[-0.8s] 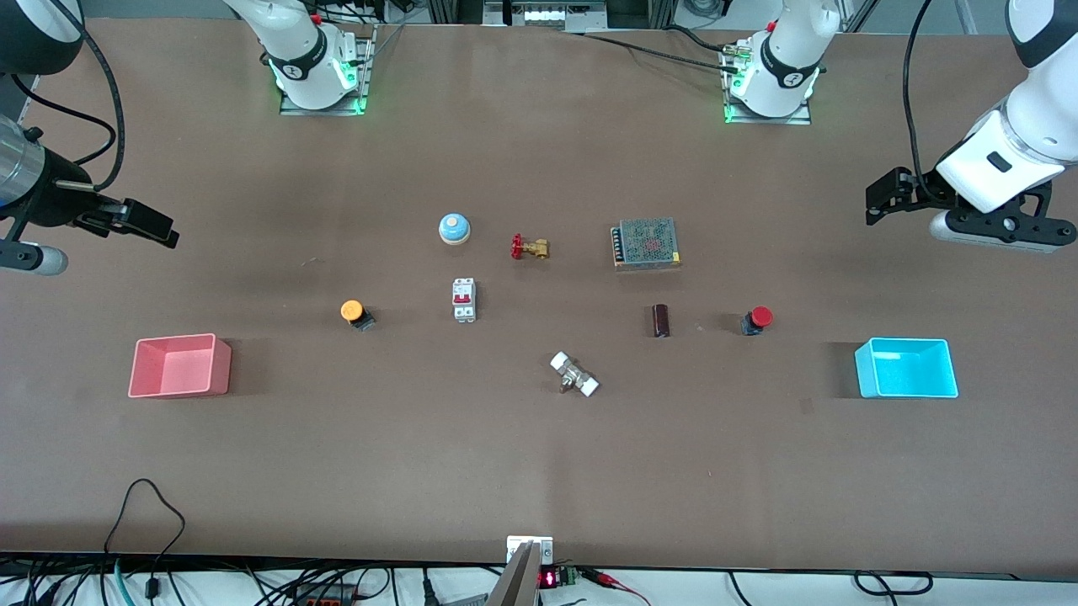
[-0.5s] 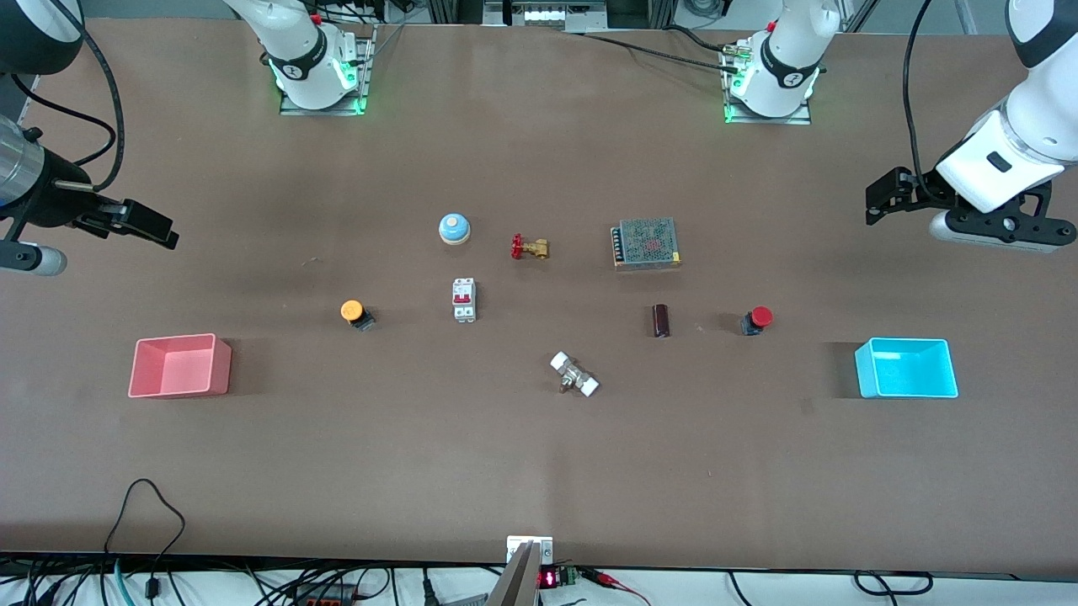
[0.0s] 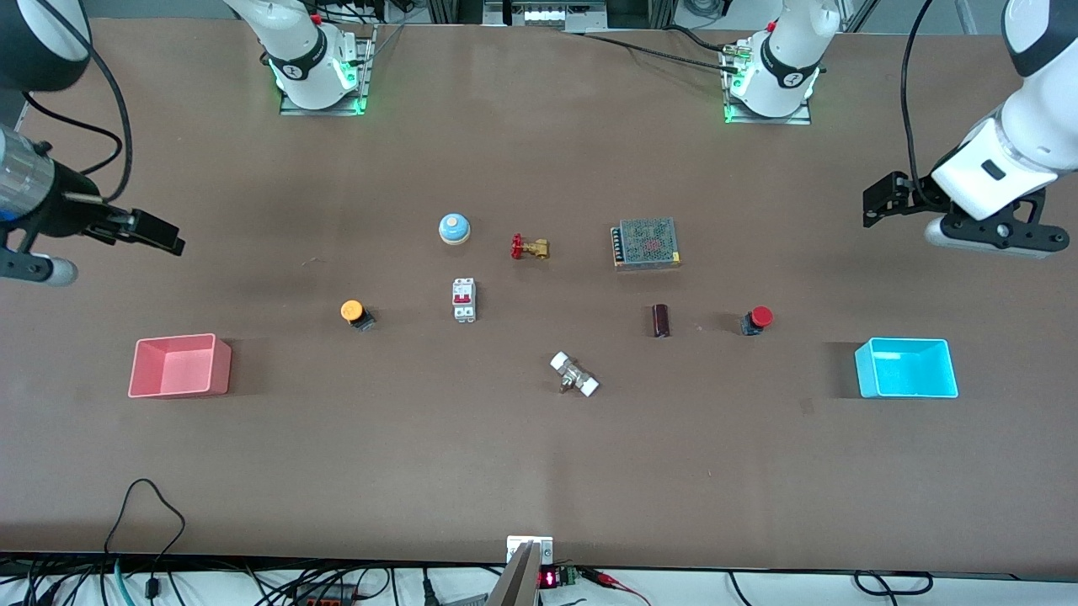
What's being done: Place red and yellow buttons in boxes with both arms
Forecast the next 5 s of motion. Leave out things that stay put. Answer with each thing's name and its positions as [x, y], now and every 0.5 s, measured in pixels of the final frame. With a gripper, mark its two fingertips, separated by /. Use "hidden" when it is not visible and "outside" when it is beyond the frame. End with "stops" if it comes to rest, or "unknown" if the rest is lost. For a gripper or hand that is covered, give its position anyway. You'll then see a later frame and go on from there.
yellow push button: [355, 315] [355, 315] [355, 315] [355, 315] [355, 315] [355, 315] [355, 315] [355, 315] [354, 313] [320, 319] [249, 327]
robot's left gripper: [866, 222]/[931, 231] [834, 260]/[892, 262] [763, 308]/[813, 312] [743, 322]/[788, 325] [735, 328]/[777, 328] [735, 326]/[758, 325] [754, 335]/[771, 335] [853, 347]/[874, 346] [905, 363]/[925, 362] [890, 366]/[909, 366] [881, 367]/[913, 366]
robot's right gripper: [118, 240]/[178, 249] [172, 278]/[229, 278] [244, 315]/[295, 310] [305, 327]/[352, 317] [318, 329]/[363, 317] [329, 329]/[373, 314] [335, 327]/[376, 311] [343, 326]/[368, 316] [344, 326]/[363, 319] [305, 334]/[325, 328] [230, 333]/[252, 332]

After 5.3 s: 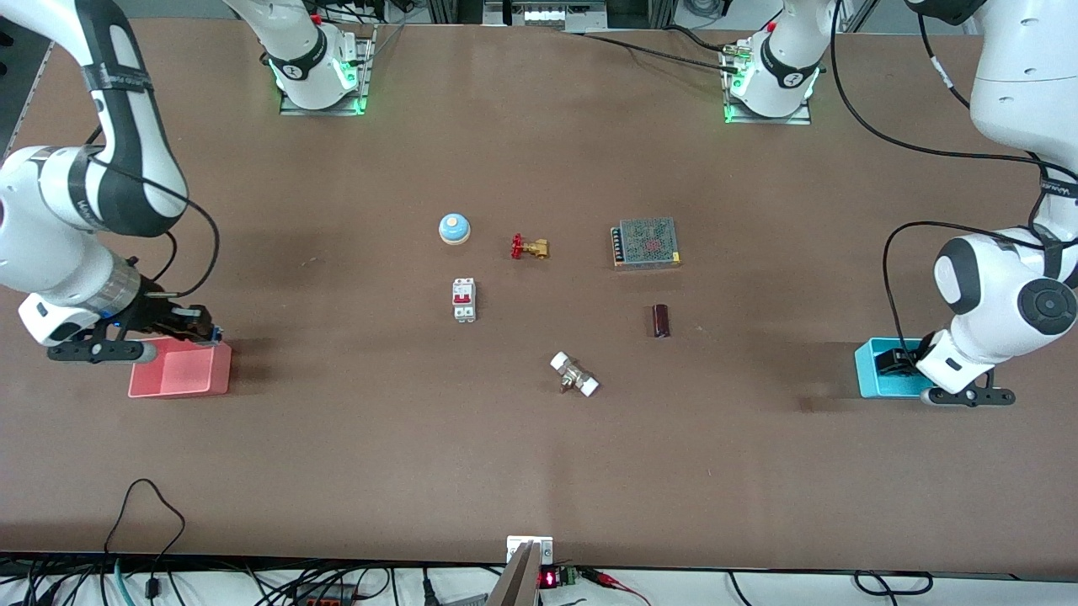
yellow push button: [202, 330] [173, 348] [173, 360] stops
robot's left gripper: [883, 371]/[931, 371] [900, 370]/[952, 372] [887, 328]/[945, 331] [869, 280]/[933, 287] [871, 249]/[938, 255] [883, 223]/[950, 228] [880, 223]/[947, 229] [878, 223]/[945, 229] [873, 217]/[940, 224] [867, 213]/[934, 221] [865, 213]/[932, 221]
robot's right gripper: [183, 336]/[205, 336] [155, 353]/[177, 352] [157, 366]/[178, 366] [169, 366]/[189, 365] [166, 371]/[186, 370] [170, 369]/[190, 369] [169, 369]/[195, 369] [159, 370]/[200, 369] [135, 352]/[185, 348] [82, 290]/[144, 282] [84, 211]/[150, 207]

